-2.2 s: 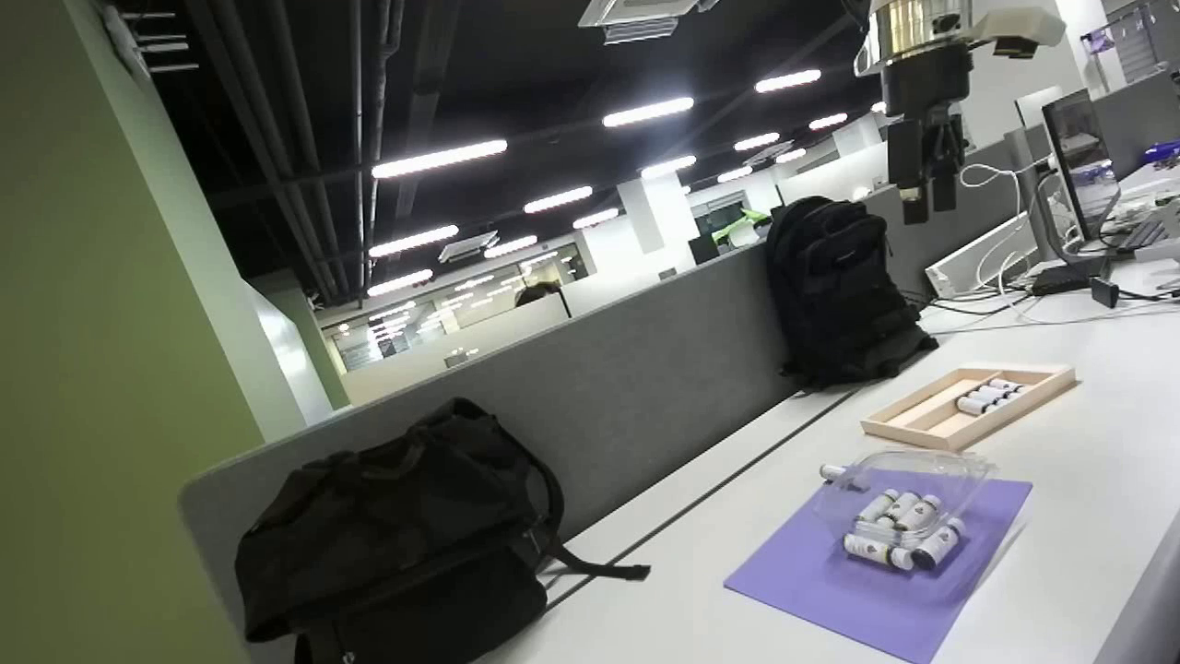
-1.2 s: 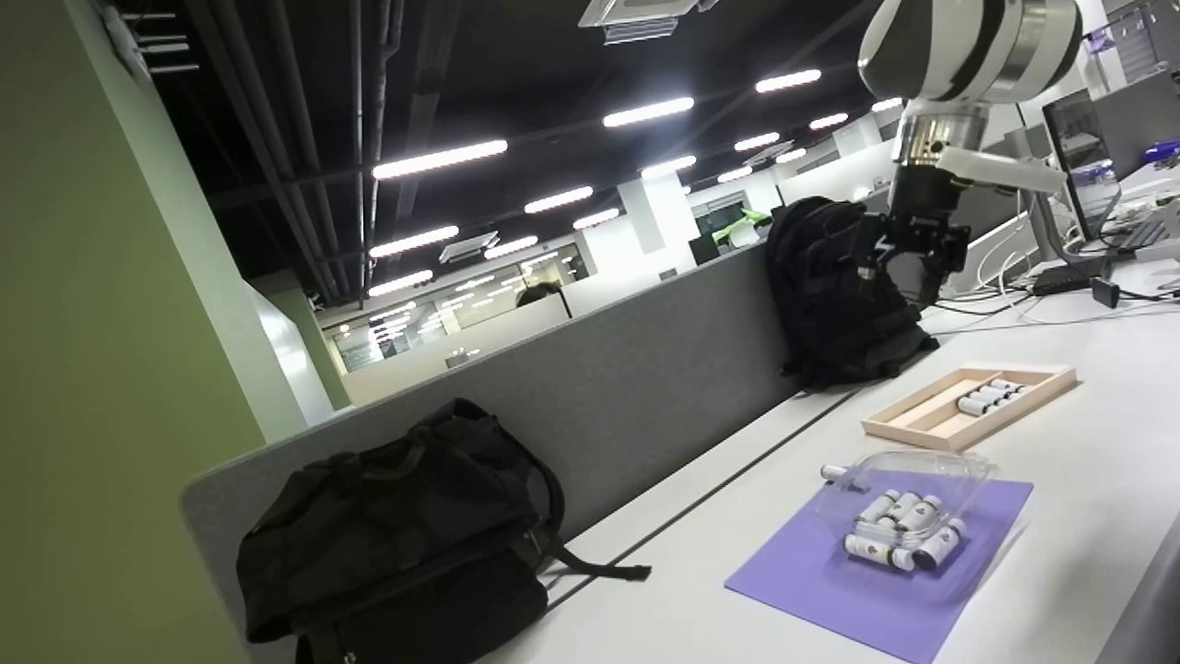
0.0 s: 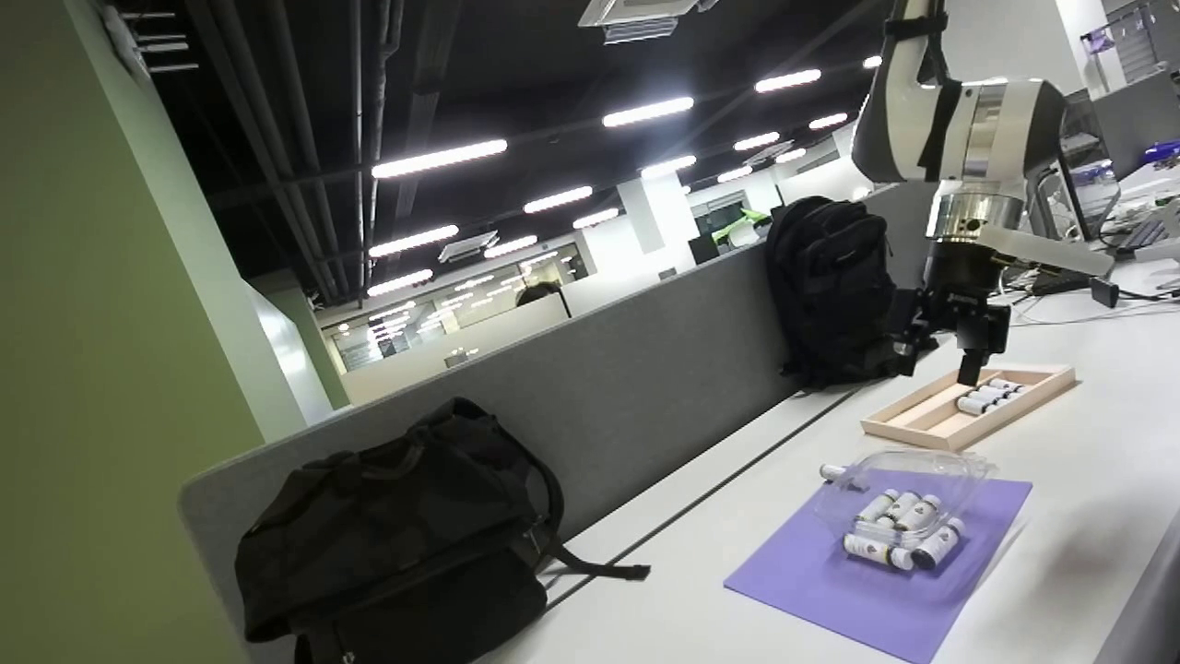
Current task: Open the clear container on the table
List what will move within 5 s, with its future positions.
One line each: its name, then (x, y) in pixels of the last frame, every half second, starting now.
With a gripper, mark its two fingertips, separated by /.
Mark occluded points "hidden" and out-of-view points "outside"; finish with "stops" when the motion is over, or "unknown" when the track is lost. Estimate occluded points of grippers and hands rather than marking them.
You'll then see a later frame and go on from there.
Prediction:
clear plastic container with hinged lid: (902, 513) (902, 513) (902, 513) (902, 513) (902, 513) (902, 510) (900, 504) (894, 498) (888, 492) (887, 496) (900, 511)
gripper: (963, 383)/(907, 375) (1002, 411)/(945, 405) (1009, 446)/(954, 440) (988, 454)/(935, 445) (957, 453)/(907, 440) (940, 449)/(891, 429) (920, 435)/(873, 405) (900, 412)/(856, 371) (882, 402)/(840, 361) (866, 401)/(825, 363) (853, 400)/(812, 365)

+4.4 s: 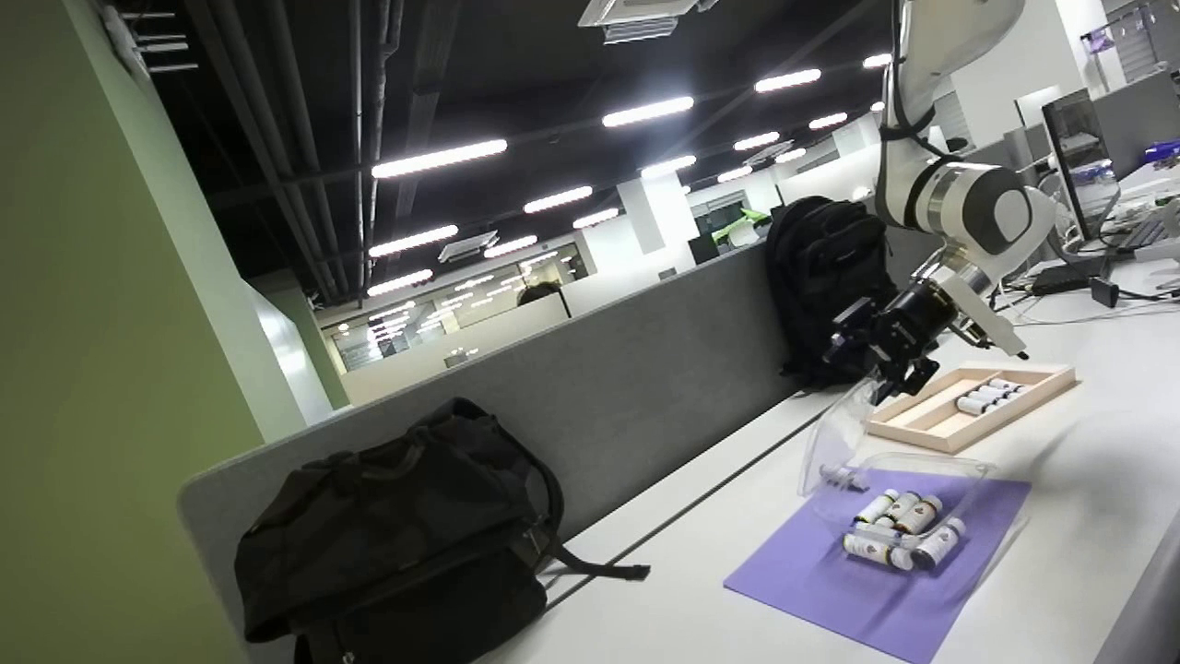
clear plastic container with hinged lid: (885, 492) (897, 508) (899, 514) stops
gripper: (871, 403)/(830, 364) (849, 397)/(810, 362) (907, 427)/(851, 401) (955, 459)/(891, 436) (956, 467)/(894, 441) (971, 467)/(902, 445) (947, 453)/(884, 427) (953, 450)/(887, 423) (975, 459)/(903, 437) (986, 471)/(911, 450) (960, 468)/(894, 440)

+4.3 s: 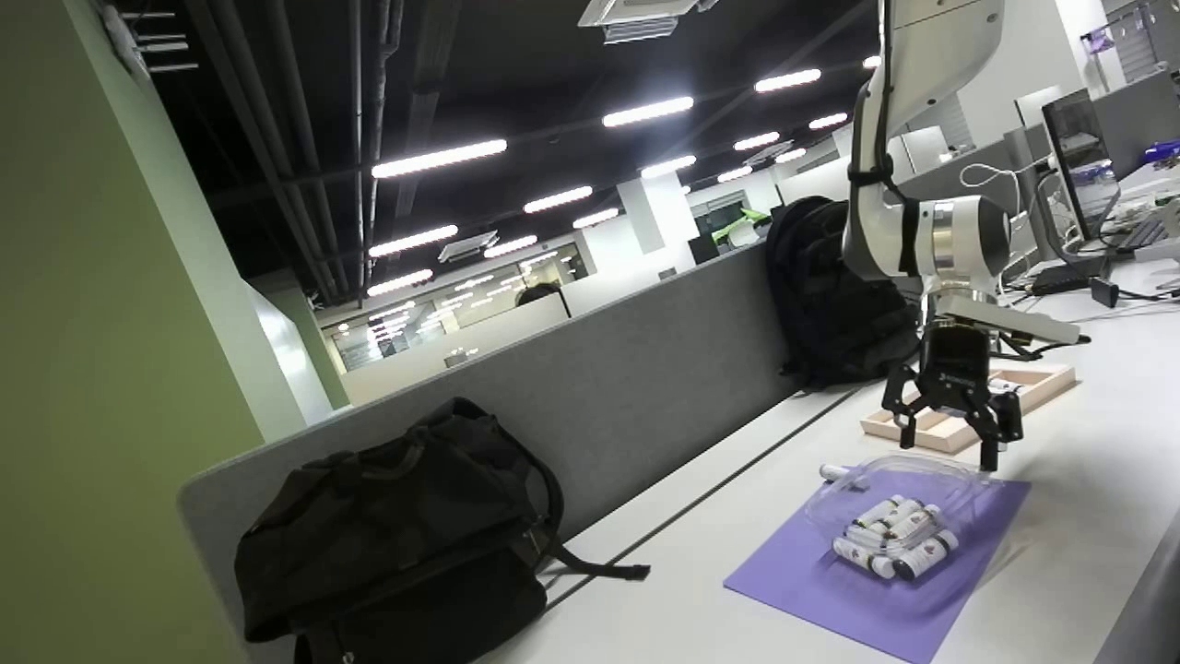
clear plastic container with hinged lid: (894, 518) (892, 518) (890, 517) (889, 516) (889, 513) (889, 515) (888, 514) (887, 509) (884, 505) (872, 499) (861, 492)
gripper: (986, 470)/(912, 448) (973, 471)/(903, 447) (943, 463)/(884, 429) (925, 455)/(872, 417) (913, 450)/(863, 413) (914, 451)/(863, 415) (914, 451)/(864, 416) (909, 454)/(861, 417) (887, 446)/(844, 408) (863, 432)/(827, 395) (847, 418)/(816, 382)

